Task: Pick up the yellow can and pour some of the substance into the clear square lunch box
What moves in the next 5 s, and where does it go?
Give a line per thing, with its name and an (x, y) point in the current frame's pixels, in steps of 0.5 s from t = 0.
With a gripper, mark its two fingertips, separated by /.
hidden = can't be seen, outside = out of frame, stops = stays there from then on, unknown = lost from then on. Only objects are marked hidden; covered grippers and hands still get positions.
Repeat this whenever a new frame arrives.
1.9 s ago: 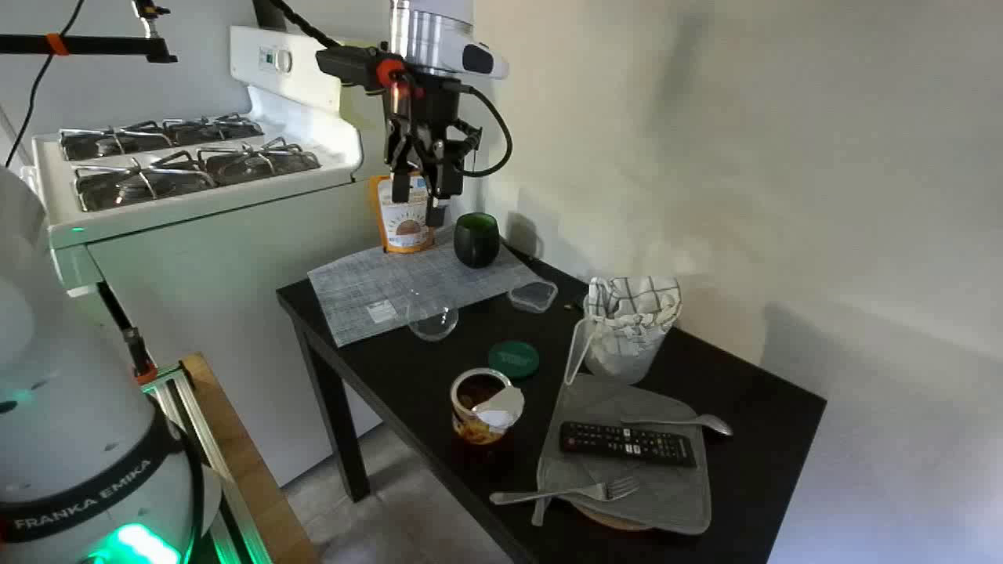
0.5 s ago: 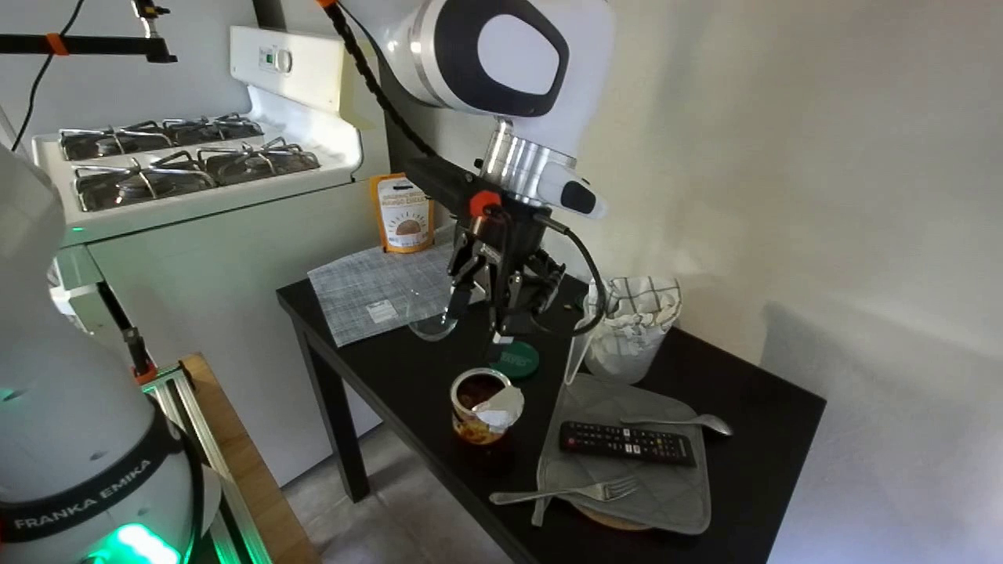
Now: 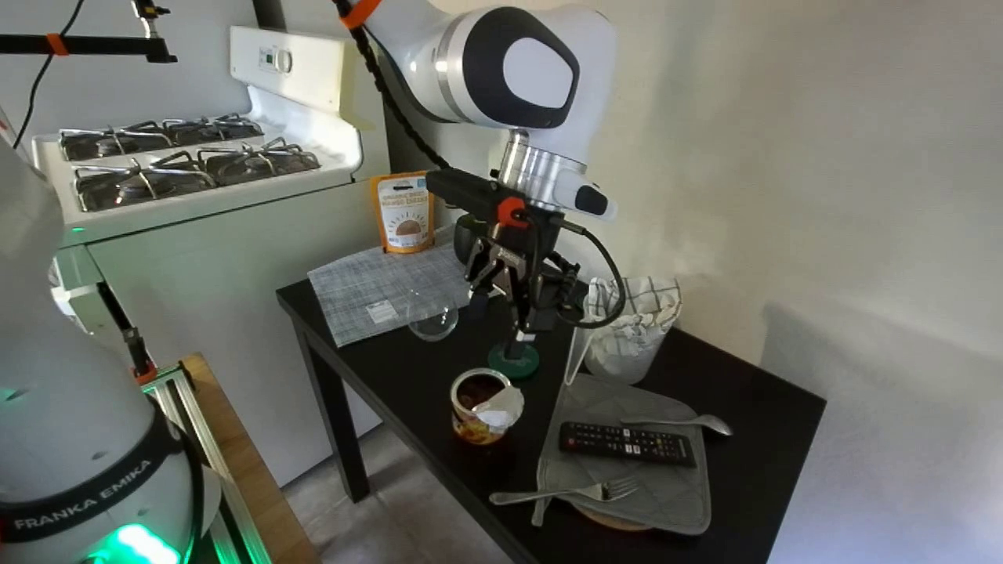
yellow can: (484, 407) (484, 407) (484, 407) (484, 407) (486, 408) (487, 407) (489, 387) (494, 351) (500, 315) (496, 300) (492, 286)
gripper: (512, 357)/(475, 324) (545, 380)/(494, 352) (544, 407)/(486, 380) (531, 419)/(481, 395) (527, 424)/(486, 403) (516, 419)/(498, 410) (513, 413)/(503, 408) (515, 382)/(505, 378) (519, 319)/(511, 316) (504, 290)/(496, 288) (508, 279)/(501, 277)

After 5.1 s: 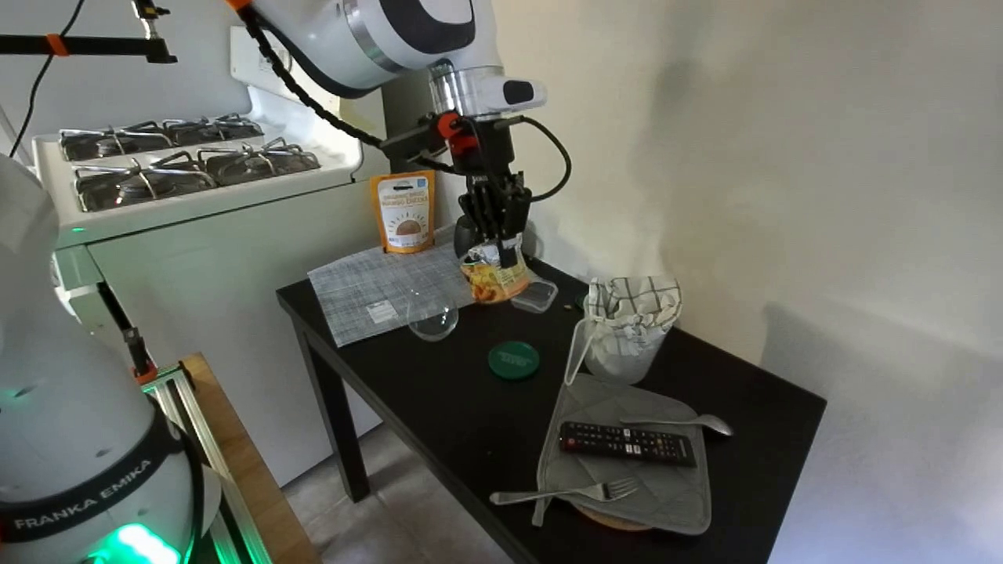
yellow can: (495, 271) (547, 234) (553, 235) (556, 235) (556, 233) (555, 231) (554, 228) (562, 228) (577, 227) (575, 219) (571, 214)
gripper: (512, 264)/(505, 263) (565, 221)/(559, 223) (566, 215)/(561, 220) (567, 219)/(561, 224) (575, 211)/(569, 217) (579, 216)/(574, 222) (556, 198)/(552, 205) (568, 203)/(565, 211) (585, 199)/(582, 207) (583, 191)/(580, 200) (577, 187)/(574, 195)

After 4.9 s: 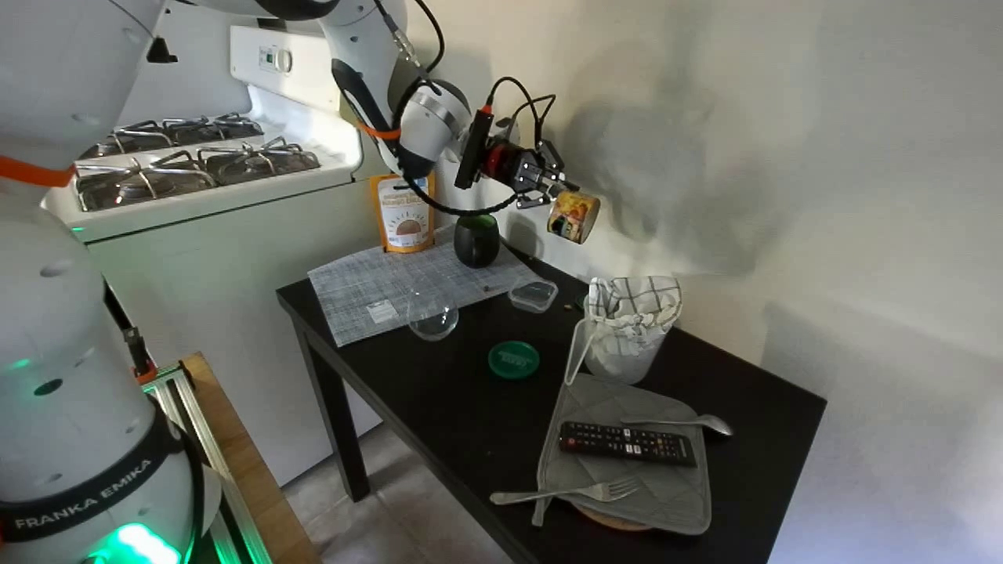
yellow can: (572, 215) (567, 212) (563, 219) (568, 218) (564, 221) (560, 227) (562, 235) (564, 247) (566, 262) (555, 256) (558, 258)
gripper: (578, 187)/(575, 195) (574, 184)/(571, 192) (568, 191)/(565, 200) (573, 194)/(570, 202) (569, 194)/(567, 201) (562, 199)/(559, 207) (563, 202)/(560, 210) (570, 220)/(567, 227) (573, 237)/(569, 244) (561, 231)/(557, 237) (565, 234)/(560, 240)

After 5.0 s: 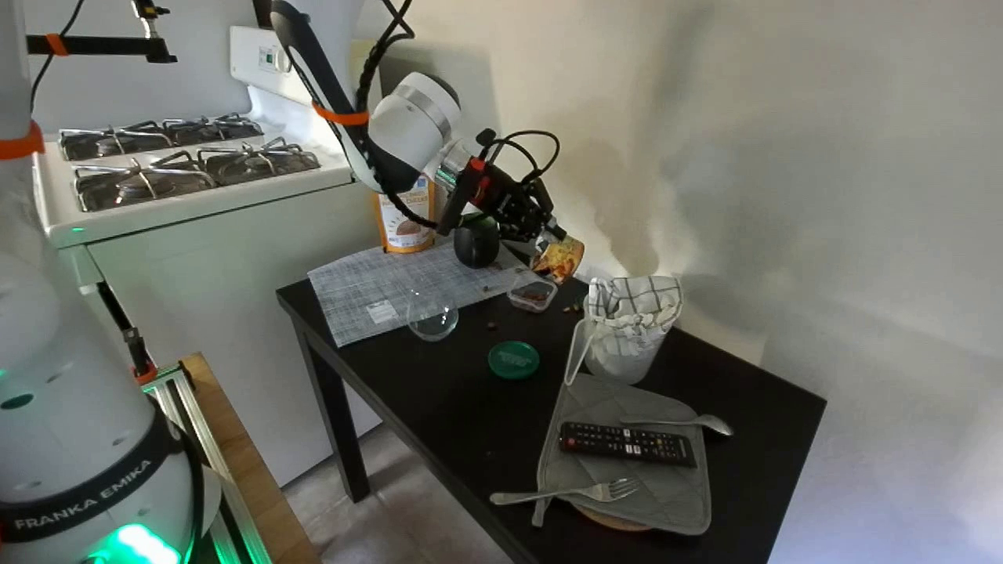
yellow can: (558, 258) (568, 256) (556, 262) (539, 281) (532, 301) (534, 305) (529, 304) (515, 310) (494, 322) (479, 338) (469, 354)
gripper: (565, 234)/(560, 240) (583, 232)/(576, 237) (572, 239)/(564, 244) (557, 255)/(550, 260) (547, 282)/(540, 287) (551, 283)/(544, 288) (548, 282)/(541, 287) (539, 288)/(531, 294) (516, 301)/(508, 305) (507, 316)/(498, 320) (493, 333)/(485, 338)

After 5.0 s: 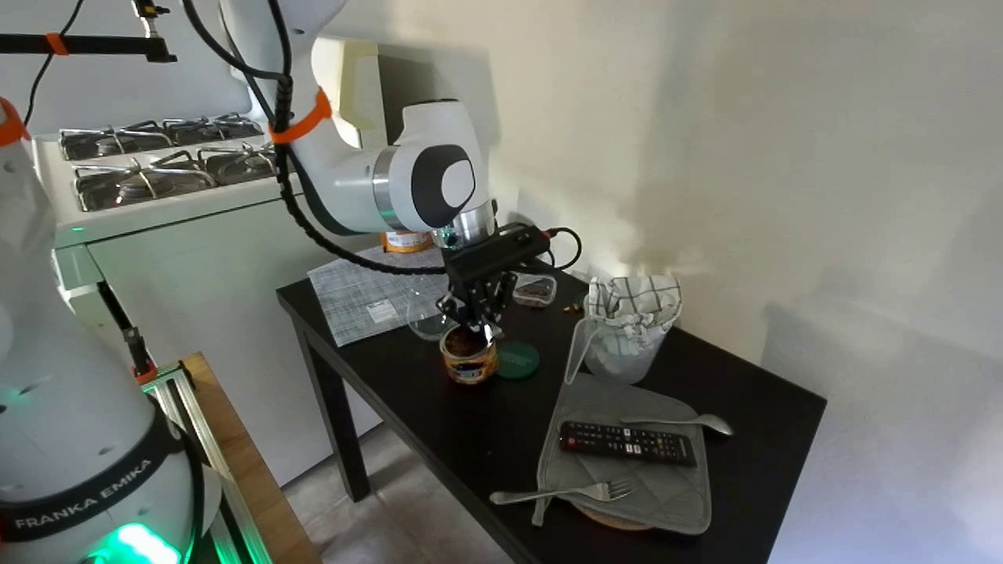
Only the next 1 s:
gripper: (493, 333)/(485, 338) (503, 335)/(473, 350) (531, 295)/(484, 324)

